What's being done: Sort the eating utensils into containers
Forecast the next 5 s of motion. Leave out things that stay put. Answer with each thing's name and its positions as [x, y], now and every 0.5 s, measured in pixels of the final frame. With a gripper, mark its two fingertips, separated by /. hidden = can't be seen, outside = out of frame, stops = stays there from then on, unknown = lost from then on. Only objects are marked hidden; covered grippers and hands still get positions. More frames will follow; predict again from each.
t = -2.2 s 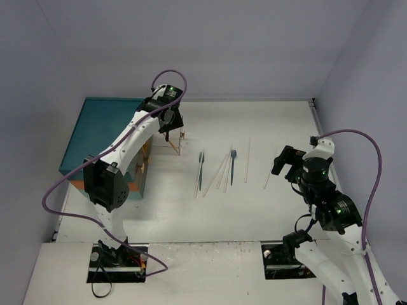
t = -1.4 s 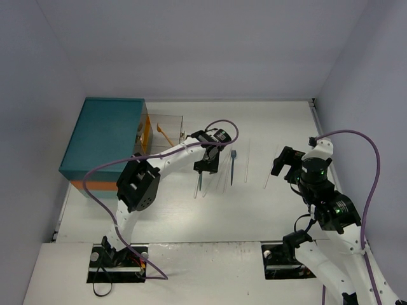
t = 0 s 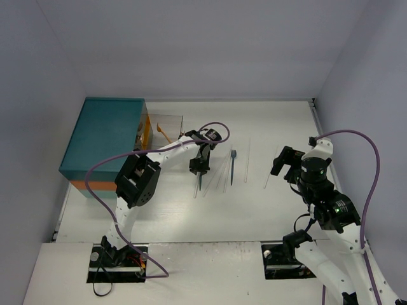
robot's left gripper: [199, 174]/[201, 174] [200, 175]/[200, 175] [200, 173]/[200, 173] [208, 164]/[208, 164] [203, 157]/[205, 157] [198, 164]/[199, 163] [200, 165]/[202, 165] [204, 166]/[206, 166] [206, 161]/[209, 161] [208, 161]/[210, 161] [208, 164]/[211, 164]

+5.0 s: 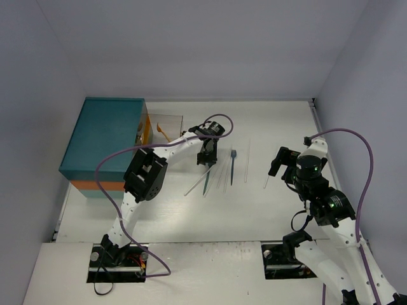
teal plastic fork: [207, 175] [207, 177] [207, 177] [212, 158] [199, 136] [171, 121] [167, 128] [164, 140] [163, 142] [163, 142] hidden
robot's left gripper: [208, 164]/[211, 165] [207, 167]/[212, 168] [209, 170]/[209, 170] [217, 149]/[218, 149] [218, 123]/[218, 123] [166, 103]/[167, 102] [164, 119]/[164, 119] [172, 123]/[180, 120] [227, 154]/[235, 154] [231, 162]/[236, 162] [187, 142]/[195, 142]
robot's right gripper: [272, 162]/[296, 168] [272, 162]/[296, 168] [272, 162]/[296, 168] [272, 162]/[296, 168] [272, 162]/[296, 168] [272, 162]/[296, 168] [272, 162]/[295, 168] [271, 162]/[295, 168] [278, 158]/[302, 165] [276, 156]/[300, 162] [244, 165]/[262, 168]

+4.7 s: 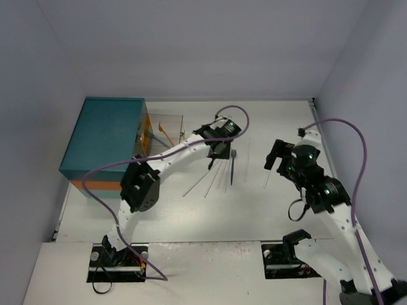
blue plastic fork: [233, 166] [233, 166] [233, 166] [232, 165] [227, 146] [198, 119] [166, 114] [161, 123] [162, 134] [162, 140] [161, 139]
robot's left gripper: [217, 155]/[223, 156] [183, 145]/[192, 146] [170, 150]/[180, 151] [165, 157]/[174, 158] [160, 158]/[170, 159] [138, 143]/[152, 142] [125, 146]/[143, 145] [120, 151]/[140, 149] [123, 150]/[143, 149] [147, 136]/[166, 136] [195, 135]/[213, 137]
robot's right gripper: [267, 157]/[289, 162] [236, 165]/[252, 167] [231, 170]/[241, 171] [232, 171]/[236, 172] [235, 167]/[235, 167] [200, 112]/[200, 112] [169, 124]/[169, 124] [161, 125]/[161, 125] [164, 134]/[168, 131] [193, 127]/[207, 121] [246, 142]/[270, 141]

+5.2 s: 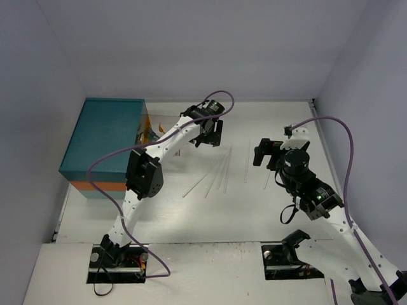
small clear drawer: [165, 135] [148, 135] hidden hidden hidden hidden hidden hidden hidden hidden hidden
wide clear drawer: [122, 142] [122, 142] [122, 142] [122, 142] [122, 142] [122, 142] [122, 142] [122, 142] [139, 142] [146, 142] [146, 142]
robot's left gripper: [196, 142]/[213, 145] [172, 137]/[188, 138] [153, 137]/[170, 138] [155, 133]/[174, 133] [156, 118]/[178, 119] [142, 131]/[163, 135] [140, 134]/[161, 138] [142, 138]/[163, 142] [157, 137]/[177, 141] [166, 131]/[187, 135] [158, 124]/[180, 128]
robot's right gripper: [255, 147]/[280, 148] [258, 155]/[283, 156] [257, 158]/[281, 159] [256, 158]/[280, 159] [255, 159]/[279, 160] [253, 160]/[276, 161] [252, 162]/[275, 164] stops

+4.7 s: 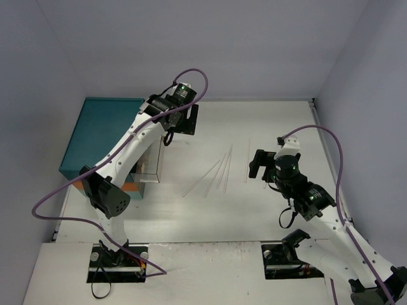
wide clear drawer: [146, 142] [146, 142] [154, 142] [156, 142] stops
white chopstick: [271, 166] [271, 166] [271, 166] [271, 166] [271, 166] [271, 166] [261, 153] [198, 113] [161, 128] [162, 137] [162, 137]
robot's left gripper: [164, 127]/[185, 131] [159, 131]/[180, 134] [171, 134]/[193, 136] [175, 130]/[196, 132] [138, 120]/[163, 122] [116, 139]/[142, 140] [116, 141]/[142, 143] [108, 137]/[135, 137] [102, 139]/[129, 138] [107, 138]/[134, 137] [109, 138]/[136, 138]
robot's right gripper: [250, 164]/[273, 165] [250, 164]/[273, 165] [251, 162]/[274, 165] [257, 161]/[279, 166] [266, 169]/[280, 175] [268, 175]/[272, 176] [263, 169]/[263, 169] [188, 123]/[188, 123] [157, 141]/[164, 141] [208, 129]/[221, 131] [240, 160]/[253, 163]

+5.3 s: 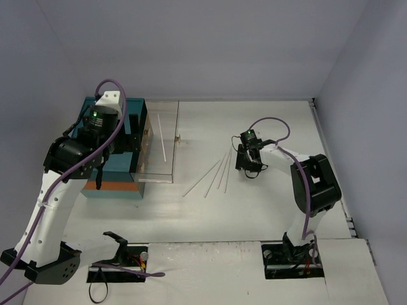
white chopstick: [247, 160] [246, 157] [220, 129] [158, 133] [159, 148] [160, 154] stops
white chopstick: [228, 170] [228, 170] [228, 170] [228, 170] [228, 170] [228, 170] [231, 170] [241, 169] [207, 154] [166, 137] [163, 141]
robot's right gripper: [240, 170]/[249, 171] [246, 166]/[246, 166] [207, 128]/[207, 128] [157, 146]/[160, 146] [174, 137]/[186, 136] [226, 162]/[236, 164] [224, 176]/[230, 177] [244, 176]/[244, 176] [219, 130]/[219, 130] [161, 139]/[163, 139] [182, 131]/[194, 131]

